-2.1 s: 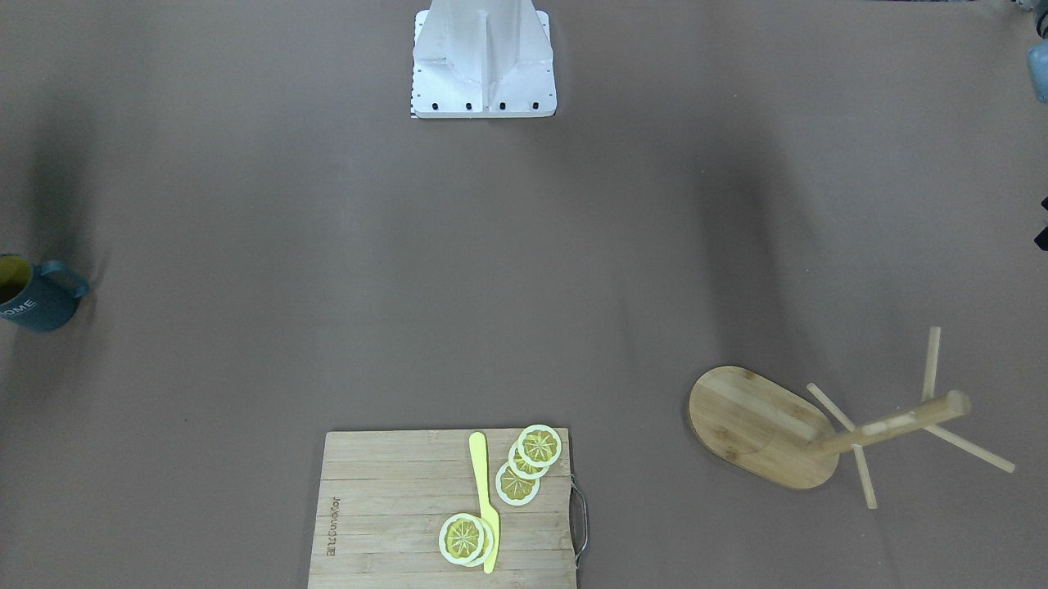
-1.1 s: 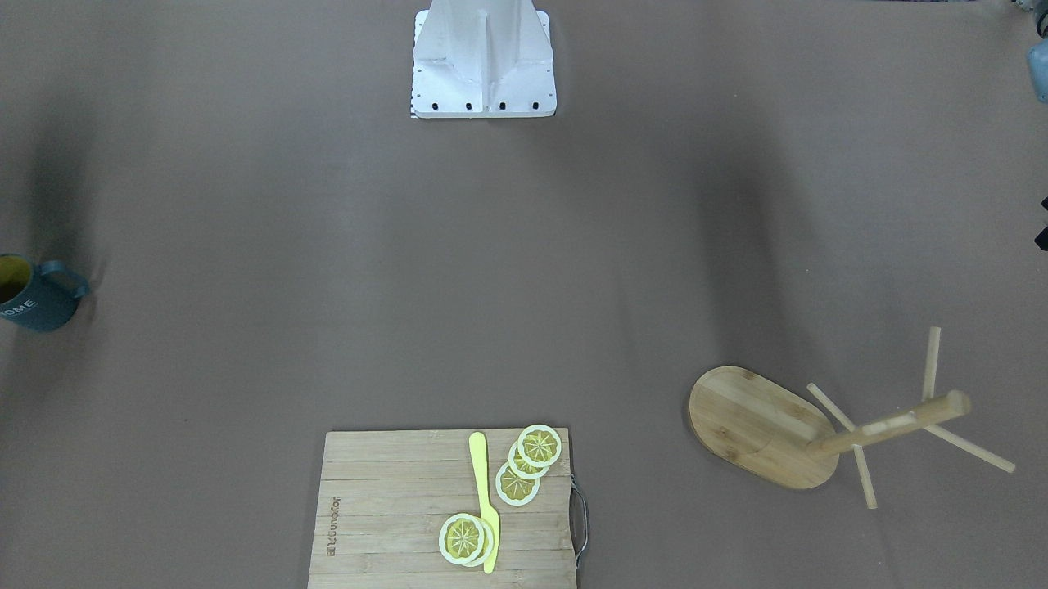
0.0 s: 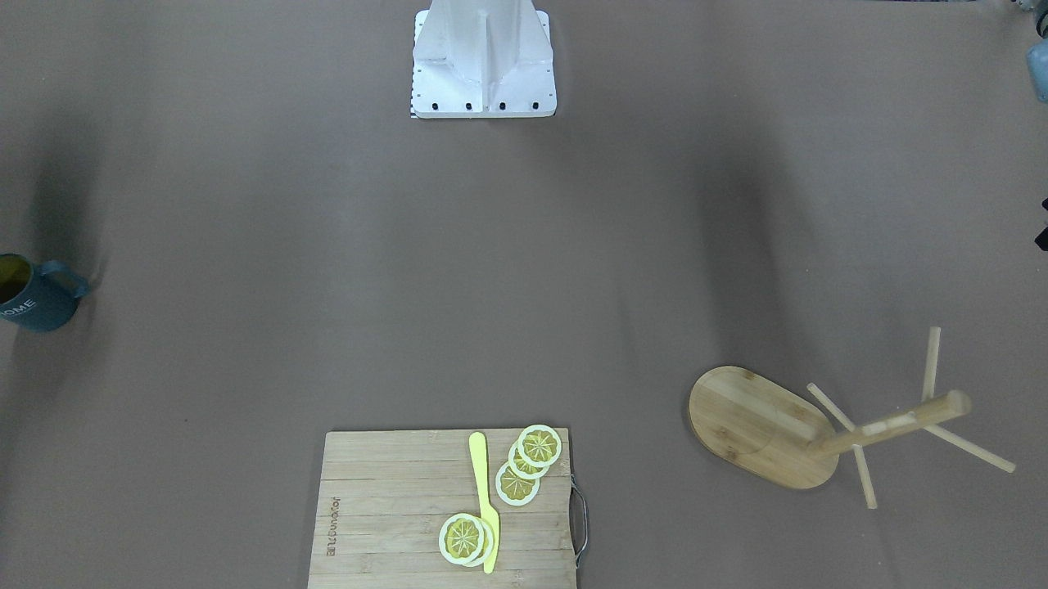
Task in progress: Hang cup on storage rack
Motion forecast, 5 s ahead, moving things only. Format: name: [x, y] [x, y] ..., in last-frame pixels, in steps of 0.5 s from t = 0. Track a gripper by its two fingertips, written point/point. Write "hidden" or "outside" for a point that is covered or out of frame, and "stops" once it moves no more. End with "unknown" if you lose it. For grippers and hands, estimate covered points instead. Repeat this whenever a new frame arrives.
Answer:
dark teal mug: [34, 293] [36, 294] [38, 295] [104, 298] [233, 302] [355, 293] [470, 271] [515, 263] stops
robot's left gripper: outside/[1042, 250] outside/[1042, 251] outside/[1042, 250] outside/[1039, 252] outside/[1034, 253] outside/[1026, 255] outside/[1013, 258] outside/[1005, 255] [1035, 266]/[977, 247] [925, 236]/[872, 204] [765, 236]/[716, 195]
robot's right gripper: outside [2, 289]/outside [2, 296]/outside [13, 317]/[10, 318] [171, 324]/[168, 326] [383, 287]/[380, 288] [473, 273]/[470, 274] [486, 262]/[483, 264] [501, 254]/[470, 271] [451, 271]/[393, 299] [320, 294]/[256, 319]

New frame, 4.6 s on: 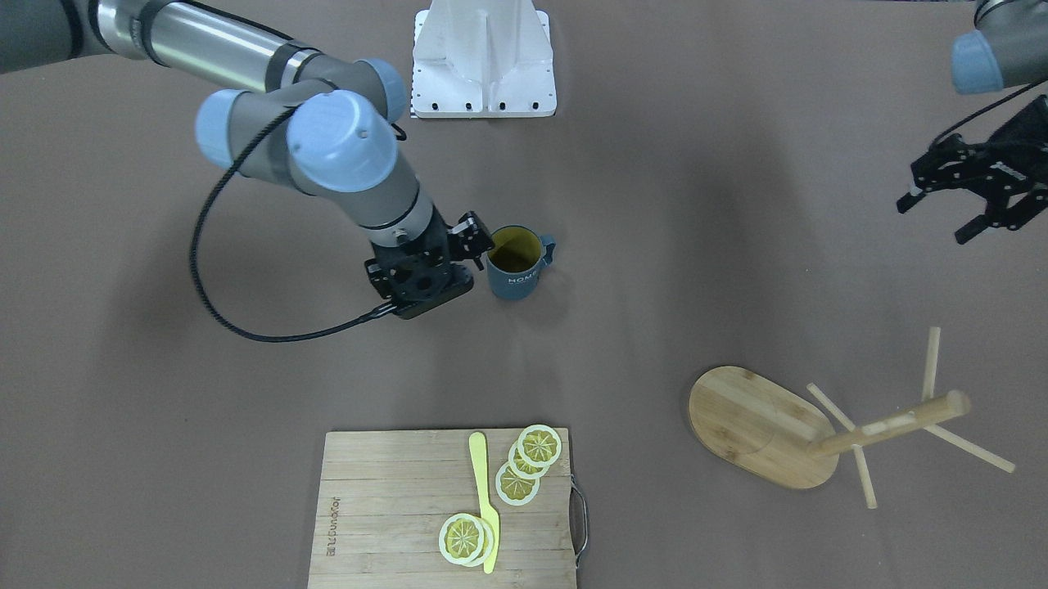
dark teal mug: [518, 262] [518, 262] [518, 262] [518, 262] [518, 262] [518, 262] [518, 260] [519, 251] [566, 271] [651, 318] [729, 366]
robot's left gripper: [903, 233]/[849, 199] [739, 238]/[691, 197] [620, 252]/[578, 213] [581, 247]/[540, 209] [564, 262]/[525, 224] [562, 270]/[528, 239] [552, 267]/[532, 249] [541, 257]/[532, 249] [567, 253]/[557, 245] [647, 291]/[640, 288] [704, 332]/[704, 335]
robot's right gripper: [430, 276]/[370, 304] [298, 296]/[234, 320] [181, 309]/[112, 332] [128, 310]/[54, 332] [116, 306]/[41, 330] [113, 299]/[39, 323] [113, 296]/[38, 321] [113, 295]/[38, 320] [104, 291]/[29, 315] [63, 288]/outside outside

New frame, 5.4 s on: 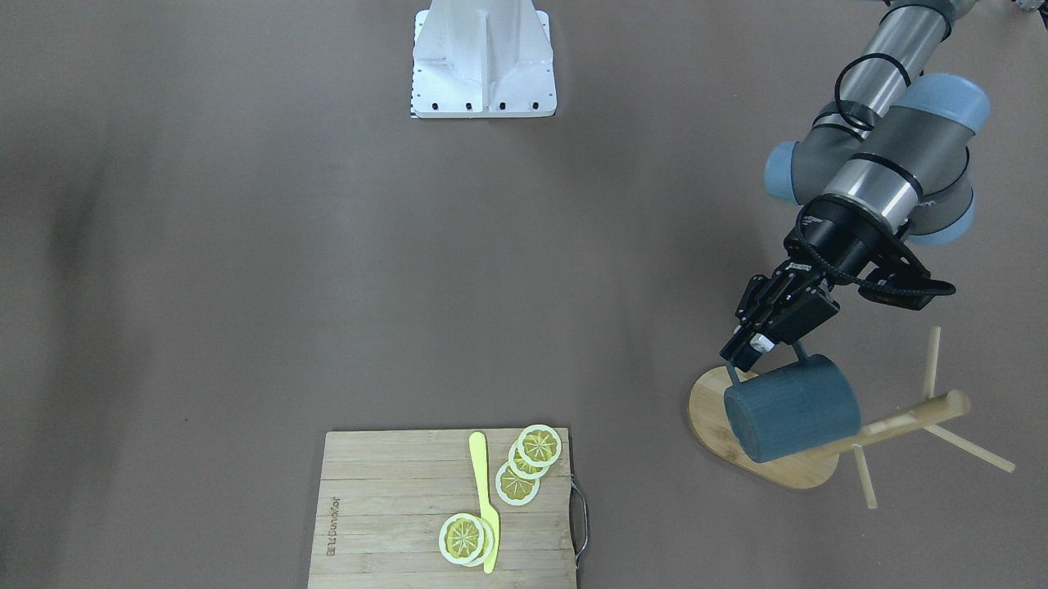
dark teal mug: [792, 406] [814, 412] [835, 418] [857, 423] [861, 423] [865, 422] [864, 420] stops
robot's left gripper: [724, 364]/[730, 369] [750, 381]/[763, 386] [775, 389]/[790, 394] [794, 386]/[810, 391] [800, 385]/[815, 390] [802, 386]/[818, 391] [806, 384]/[822, 389] [804, 382]/[824, 389] [793, 373]/[840, 387] [829, 321]/[895, 328] [956, 308]/[978, 290]

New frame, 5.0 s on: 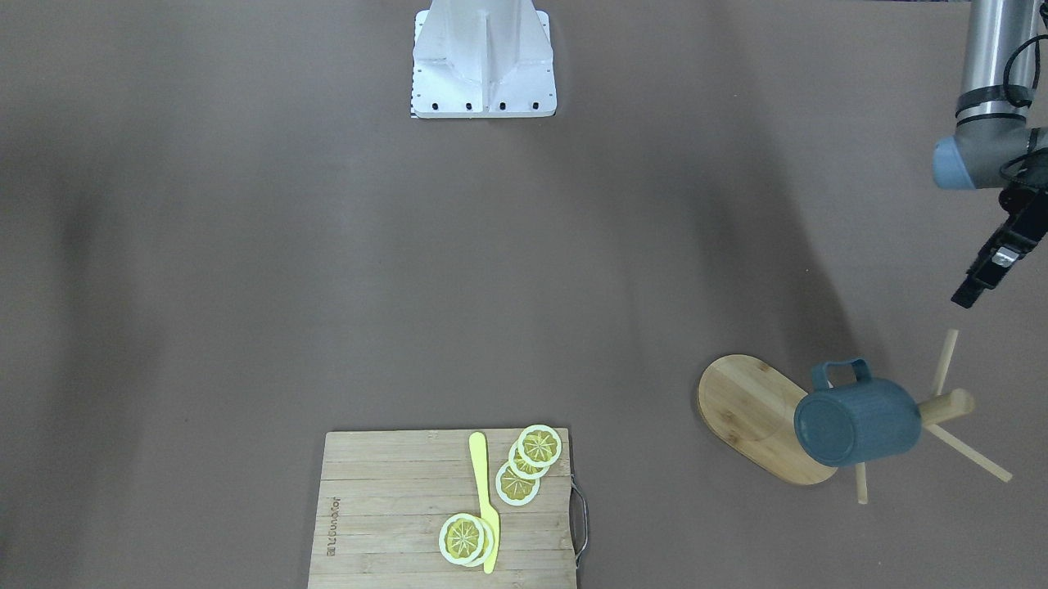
robot's left gripper: [954, 307]/[977, 290] outside outside outside outside stops

